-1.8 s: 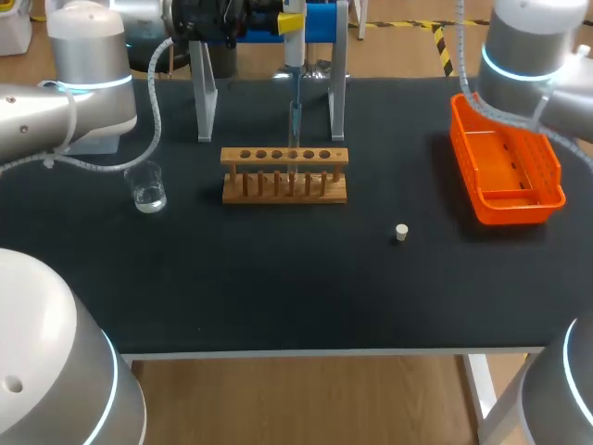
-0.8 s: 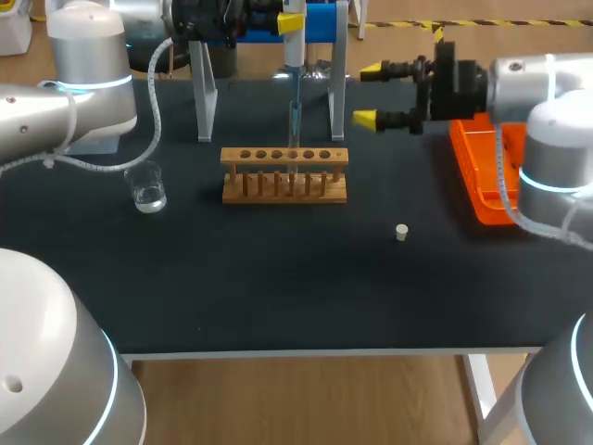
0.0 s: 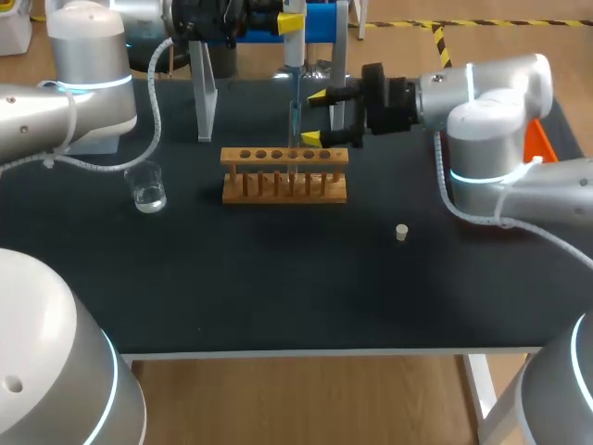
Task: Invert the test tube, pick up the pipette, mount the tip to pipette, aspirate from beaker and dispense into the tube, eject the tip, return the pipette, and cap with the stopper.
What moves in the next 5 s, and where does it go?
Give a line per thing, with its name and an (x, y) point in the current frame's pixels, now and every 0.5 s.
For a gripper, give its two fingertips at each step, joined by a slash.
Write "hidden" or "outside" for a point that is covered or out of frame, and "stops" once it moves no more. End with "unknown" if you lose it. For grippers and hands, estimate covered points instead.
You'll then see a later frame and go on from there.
white and blue pipette: (295, 43) (295, 43) (295, 43) (295, 43) (295, 43) (295, 43) (295, 42) (295, 37) (298, 30) (302, 25) (306, 20)
translucent blue pipette tip: (296, 123) (296, 123) (296, 123) (296, 123) (296, 123) (296, 123) (296, 123) (295, 118) (295, 109) (296, 103) (297, 96)
robot's left gripper: (306, 8)/(304, 16) (306, 8)/(304, 16) (306, 8)/(304, 16) (306, 8)/(304, 16) (306, 8)/(304, 16) (306, 8)/(304, 16) (306, 8)/(304, 16) (308, 1)/(306, 10) outside outside outside
robot's right gripper: (300, 137)/(305, 105) (283, 141)/(287, 109) (275, 145)/(279, 113) (269, 146)/(275, 114) stops

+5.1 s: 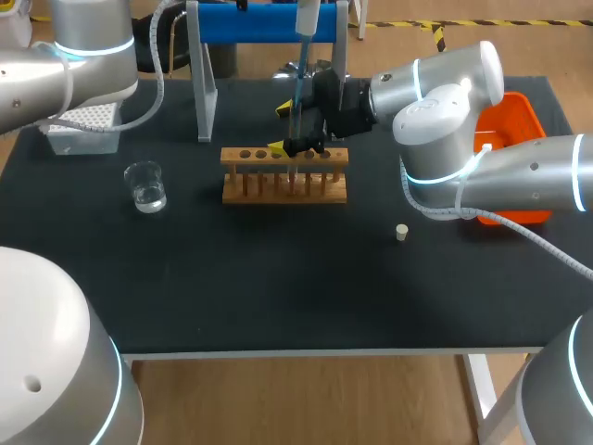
white and blue pipette: (307, 19) (284, 19) (274, 66) (279, 106) (284, 111) stops
translucent blue pipette tip: (297, 95) (273, 95) (270, 145) (281, 189) (288, 193) stops
robot's left gripper: outside outside (267, 28)/(266, 37) (289, 79)/(290, 88) (294, 84)/(296, 93) stops
robot's right gripper: (267, 148)/(274, 116) (267, 148)/(274, 116) (267, 148)/(274, 116) (267, 148)/(274, 116) (267, 148)/(274, 116) (267, 148)/(274, 116) (283, 147)/(289, 113) (315, 158)/(320, 122) (342, 161)/(339, 119) (331, 153)/(325, 116) (302, 144)/(297, 111)

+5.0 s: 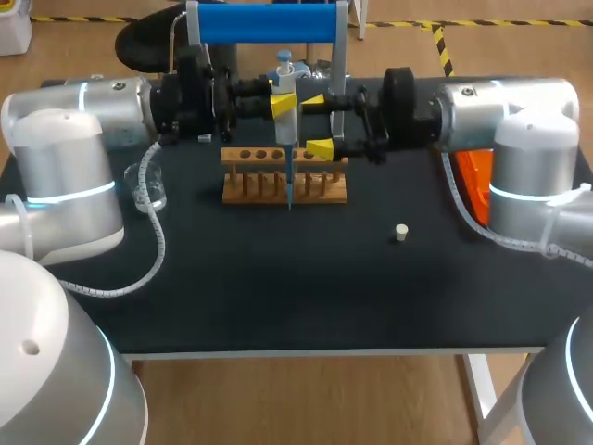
white and blue pipette: (285, 112) (285, 112) (285, 112) (285, 112) (285, 112) (285, 112) (295, 113) (346, 104) (385, 95) (400, 89) (466, 70)
translucent blue pipette tip: (290, 194) (290, 194) (290, 194) (289, 194) (284, 192) (284, 192) (295, 190) (337, 180) (370, 172) (382, 167) (437, 147)
robot's left gripper: (294, 85)/(296, 94) (294, 85)/(296, 94) (295, 85)/(296, 94) (295, 85)/(296, 94) (294, 84)/(295, 94) (294, 84)/(295, 94) (293, 73)/(298, 107) stops
robot's right gripper: (304, 145)/(298, 111) (290, 134)/(286, 104) (280, 128)/(277, 103) (272, 125)/(269, 104) (267, 121)/(266, 111) (267, 122)/(266, 112) (276, 124)/(273, 114) (329, 114)/(325, 105) (373, 103)/(368, 93) (374, 101)/(369, 91) (452, 78)/(445, 67)

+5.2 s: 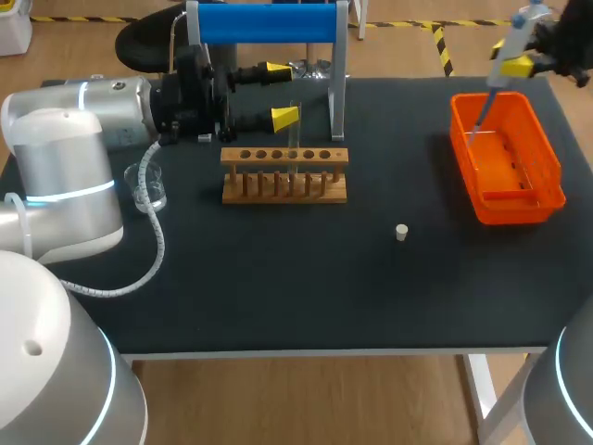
white and blue pipette: (508, 60) (562, 56) (571, 54) (570, 49) stops
translucent blue pipette tip: (473, 134) (525, 133) (533, 132) (533, 127) stops
robot's left gripper: (292, 72)/(298, 107) (292, 72)/(298, 107) (292, 72)/(298, 107) (292, 72)/(298, 107) (292, 72)/(298, 107) (293, 72)/(298, 107) (293, 70)/(299, 106) (350, 41)/(361, 71) (402, 31)/(412, 49) (420, 35)/(420, 36) (475, 6)/(475, 6)
robot's right gripper: (496, 67)/(488, 57) (554, 62)/(546, 53) (565, 59)/(557, 50) (561, 51)/(554, 42) stops

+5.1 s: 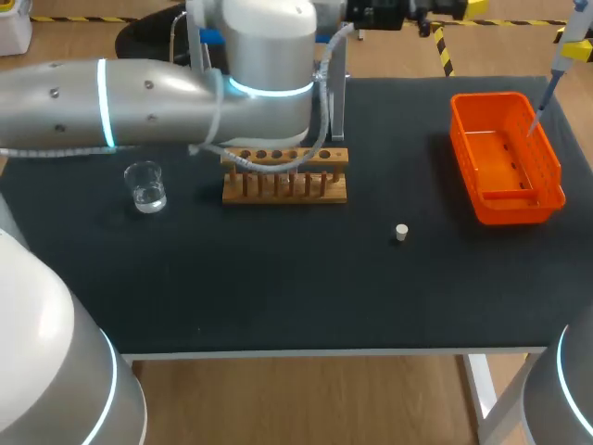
robot's left gripper: (486, 2)/(486, 2) outside outside outside outside outside outside outside outside outside outside

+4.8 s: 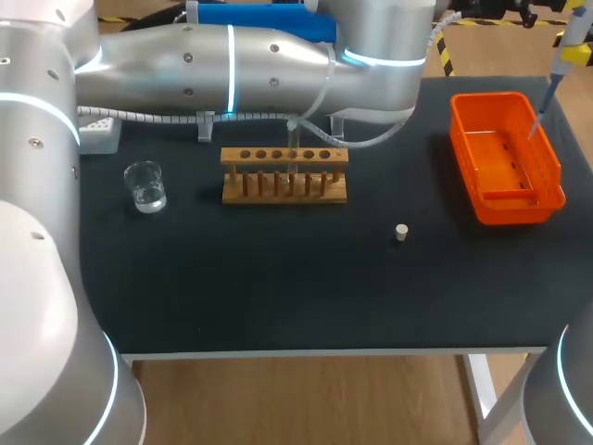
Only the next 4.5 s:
translucent blue pipette tip: (535, 126) (535, 127) (531, 136) (519, 167) stops
robot's left gripper: outside outside outside (587, 4)/(587, 4) outside outside outside outside/(511, 2) (411, 3)/(428, 31) (345, 34)/(358, 65)

